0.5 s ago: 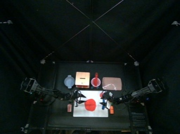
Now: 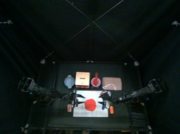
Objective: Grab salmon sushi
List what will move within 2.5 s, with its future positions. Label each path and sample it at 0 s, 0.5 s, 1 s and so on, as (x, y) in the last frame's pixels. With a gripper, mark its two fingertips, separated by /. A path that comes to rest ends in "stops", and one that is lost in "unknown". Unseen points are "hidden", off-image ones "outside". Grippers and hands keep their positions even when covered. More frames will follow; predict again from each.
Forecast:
robot's left gripper: (84, 97)/(84, 103) (85, 88)/(85, 94) (84, 88)/(85, 94) (82, 92)/(83, 97) (80, 95)/(81, 100) (75, 94)/(79, 99)
robot's right gripper: (98, 103)/(99, 97) (99, 99)/(100, 94) (100, 96)/(101, 91) stops

